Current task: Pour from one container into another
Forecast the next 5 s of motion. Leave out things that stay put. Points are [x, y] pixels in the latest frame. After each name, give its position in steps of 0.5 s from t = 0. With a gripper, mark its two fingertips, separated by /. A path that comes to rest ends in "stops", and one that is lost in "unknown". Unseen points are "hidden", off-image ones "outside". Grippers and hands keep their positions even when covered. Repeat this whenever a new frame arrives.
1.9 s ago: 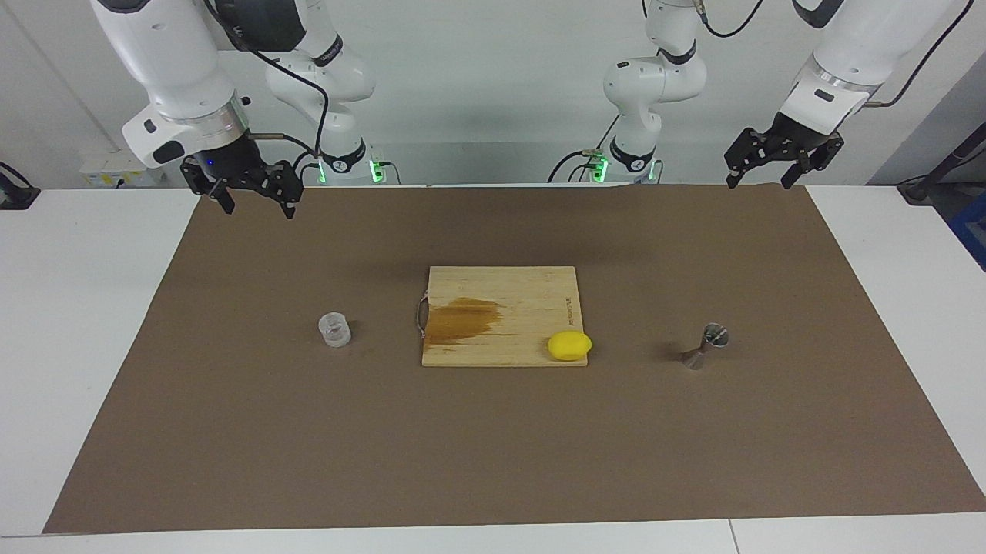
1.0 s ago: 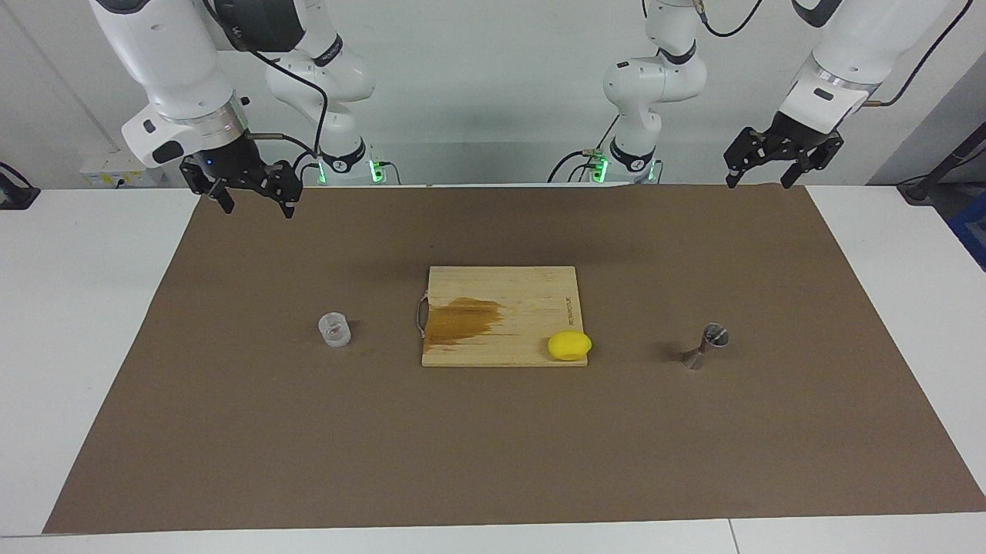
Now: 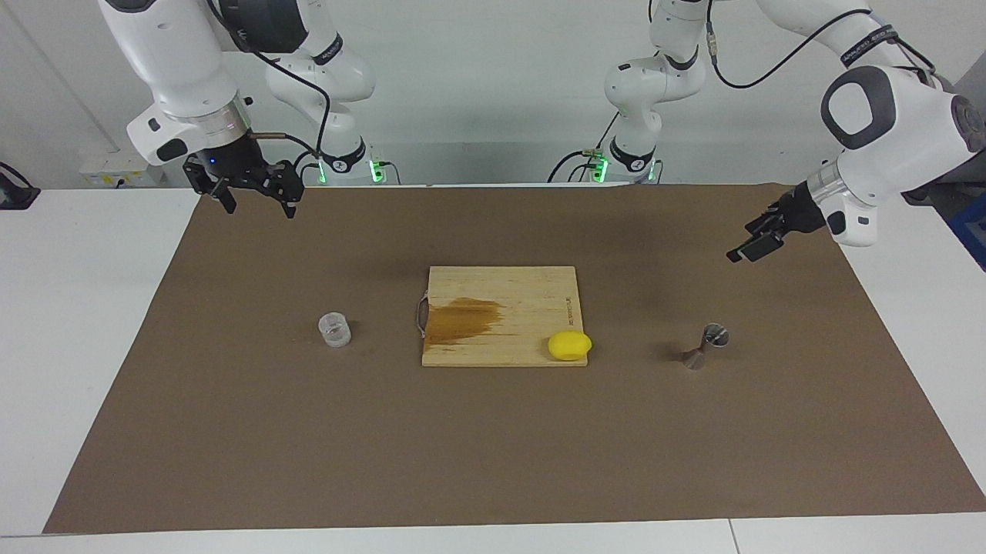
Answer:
metal jigger: [706, 348] [706, 348] [706, 348] [706, 348] [706, 348] [706, 348] [706, 348] [705, 348] [686, 345] [605, 325] [513, 302]
robot's left gripper: [733, 256]/[750, 230] [763, 312]/[734, 278] [776, 330]/[732, 302] [745, 336]/[703, 308] [738, 343]/[698, 318] [738, 346]/[700, 322] [734, 346]/[699, 325] [726, 345]/[703, 331] [721, 345]/[698, 329] [634, 320]/[614, 299] [510, 292]/[494, 273]

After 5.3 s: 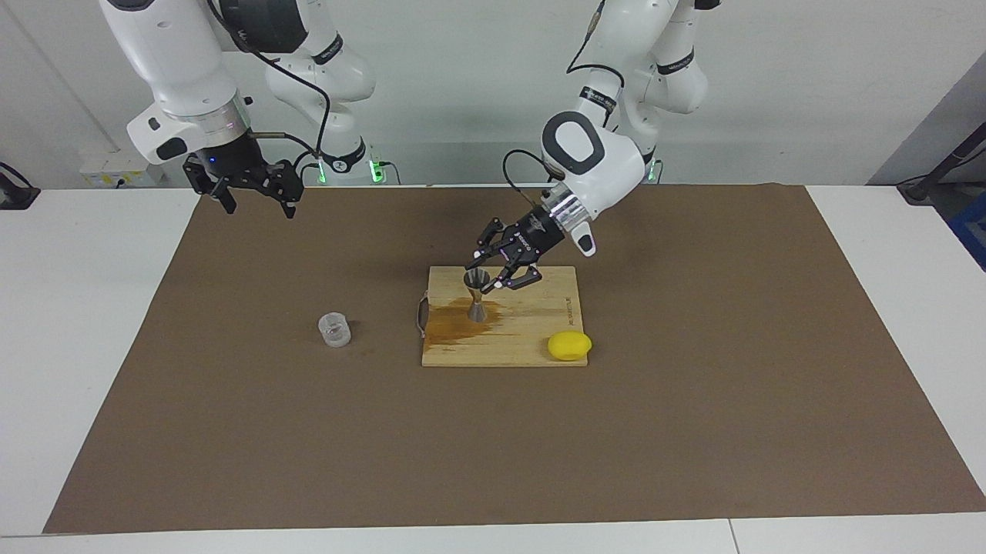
metal jigger: [478, 295] [463, 309] stops
small clear cup: [334, 329] [334, 329] [334, 329] [334, 329] [334, 329] [334, 329] [334, 329] [334, 329] [334, 329] [334, 328] [368, 320]
robot's left gripper: [482, 293]/[469, 273] [465, 306]/[452, 287] [462, 309]/[450, 290] [472, 315]/[449, 279] [489, 295]/[465, 260] [658, 331]/[629, 310] [746, 339]/[737, 316] [768, 294]/[797, 280] [730, 219]/[780, 217] [730, 208]/[781, 207] [741, 200]/[792, 200]
robot's right gripper: [234, 209]/[289, 214] [226, 215]/[277, 226] [249, 232]/[279, 257] [283, 278]/[291, 315] [303, 304]/[301, 343] [309, 309]/[306, 347] [315, 314]/[312, 352] [330, 311]/[328, 348] [342, 313]/[340, 346] [344, 323]/[341, 344] [382, 317]/[379, 338]

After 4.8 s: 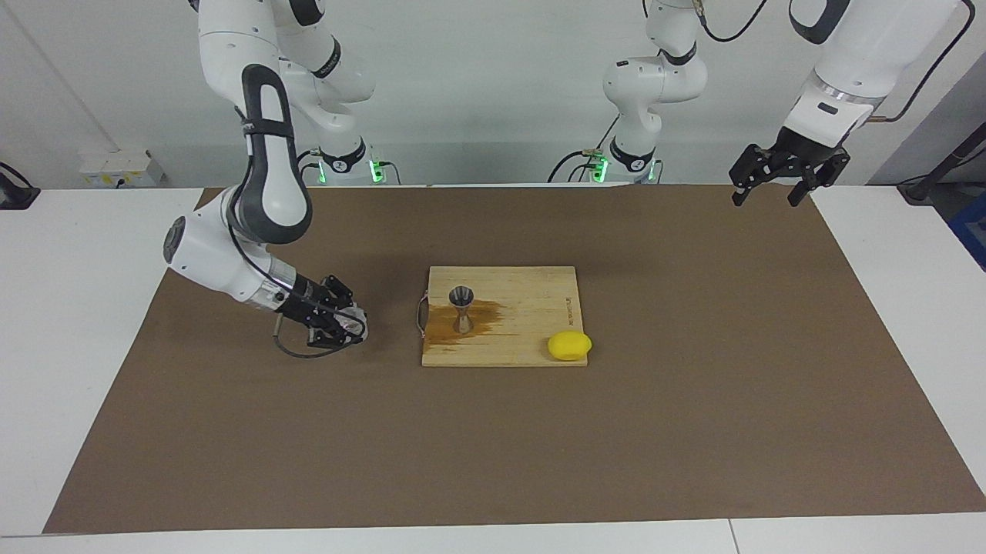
small clear cup: [353, 323] [387, 315] [413, 311] [424, 308] [429, 304] [431, 301] [434, 296] [439, 290] [433, 293] [421, 302] [389, 314]
robot's right gripper: [363, 319]/[359, 340] [394, 314]/[393, 336] [419, 310]/[417, 331] [437, 302]/[441, 322] [433, 298]/[440, 317] [433, 297]/[441, 315] [434, 296]/[445, 313] [439, 290]/[451, 307] [434, 290]/[443, 308] [428, 294]/[433, 314] [399, 310]/[397, 333]

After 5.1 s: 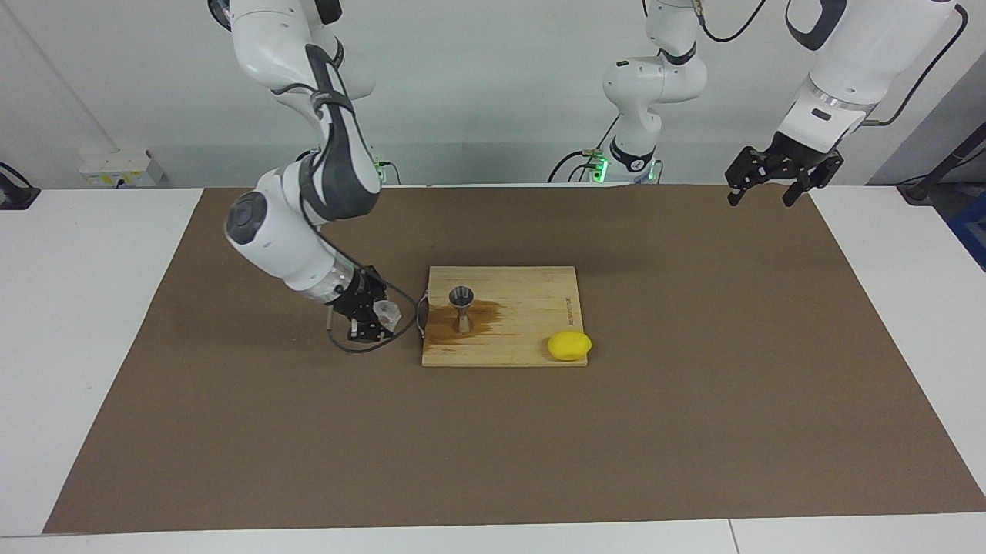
small clear cup: [385, 315] [314, 325] [301, 323] [310, 322] [319, 322] stops
robot's right gripper: [392, 312]/[390, 335] [321, 319]/[314, 341] [311, 318]/[305, 339] [326, 316]/[322, 336] [324, 303]/[319, 340] [293, 296]/[290, 333] [273, 291]/[284, 324] [306, 292]/[337, 313] [278, 285]/[323, 296] [232, 216]/[286, 223] [216, 213]/[271, 218]

